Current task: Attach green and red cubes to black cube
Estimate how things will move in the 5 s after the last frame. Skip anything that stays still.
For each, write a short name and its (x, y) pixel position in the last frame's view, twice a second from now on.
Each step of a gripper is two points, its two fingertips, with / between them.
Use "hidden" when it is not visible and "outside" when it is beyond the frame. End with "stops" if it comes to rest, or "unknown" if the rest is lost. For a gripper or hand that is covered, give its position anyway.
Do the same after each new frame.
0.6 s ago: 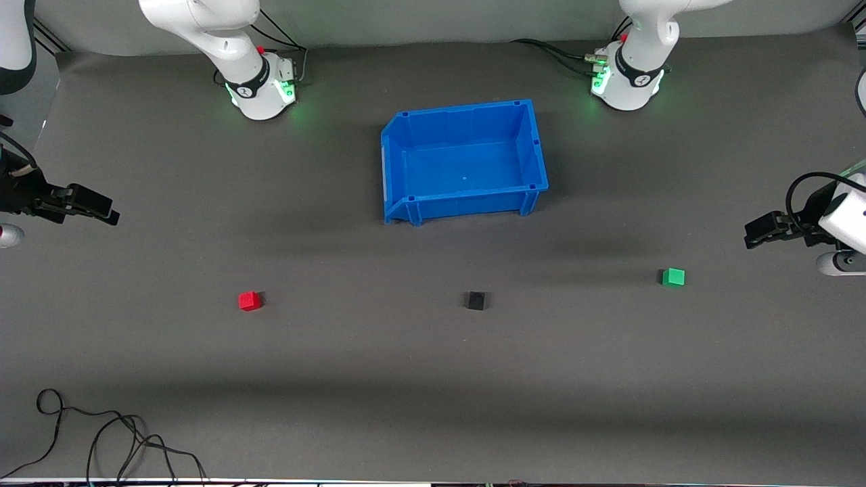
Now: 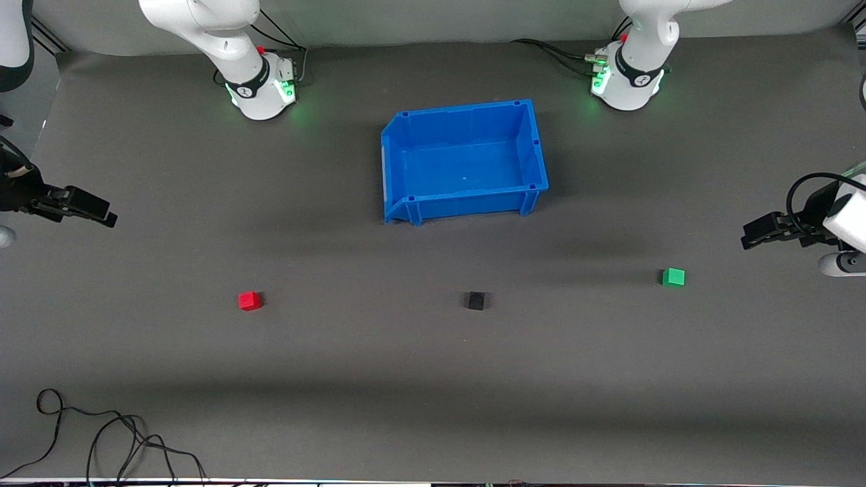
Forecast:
red cube: (249, 300) (249, 300) (249, 300) (249, 300) (249, 300) (249, 300) (249, 300) (261, 301) (320, 306) (380, 310) (422, 310)
green cube: (674, 277) (674, 277) (674, 277) (674, 277) hidden (669, 279) (663, 285) (640, 291) (592, 293) (544, 294) (509, 297)
robot's left gripper: (746, 245)/(798, 242) (748, 245)/(800, 242) (725, 272)/(769, 267) (678, 276)/(717, 274) (659, 281)/(686, 281) (663, 286)/(678, 286) (658, 295)/(672, 292) (639, 304)/(652, 296) (590, 317)/(596, 303) (545, 311)/(546, 296) (507, 302)/(505, 288)
robot's right gripper: (65, 217)/(113, 222) (87, 205)/(103, 243) (125, 210)/(118, 258) (173, 241)/(171, 283) (222, 271)/(220, 307) (242, 284)/(240, 318) (247, 287)/(245, 318) (250, 296)/(249, 311) (276, 310)/(275, 327) (372, 307)/(369, 325) (436, 300)/(432, 317)

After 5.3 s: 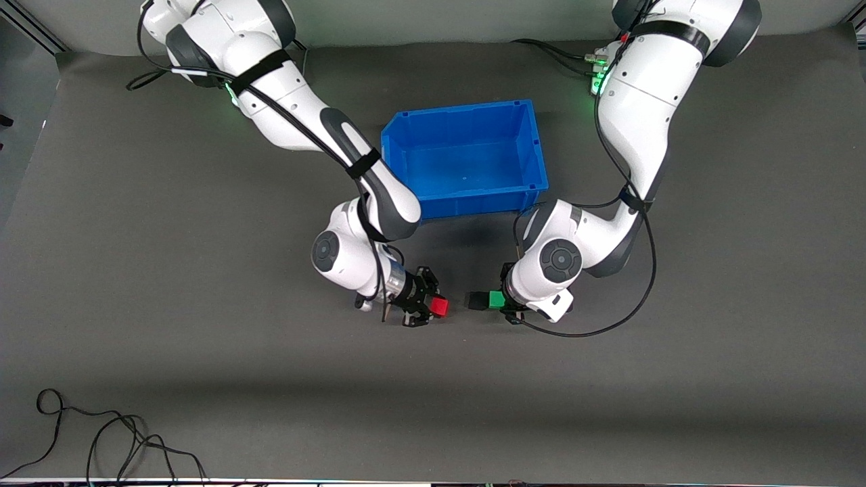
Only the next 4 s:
red cube: (438, 307) (457, 300) stops
robot's left gripper: (502, 308)/(500, 294) (500, 310)/(498, 296) (498, 309)/(496, 295) (501, 324)/(498, 291) (551, 321)/(557, 280) (620, 320)/(639, 281) (681, 285)/(720, 263) (711, 262)/(764, 262) (728, 241)/(783, 245)
robot's right gripper: (441, 300)/(437, 316) (459, 294)/(456, 310) (463, 290)/(460, 307) (451, 289)/(446, 326) (390, 283)/(393, 324) (276, 259)/(294, 300) (172, 241)/(205, 269) (91, 232)/(135, 241) (71, 221)/(119, 223)

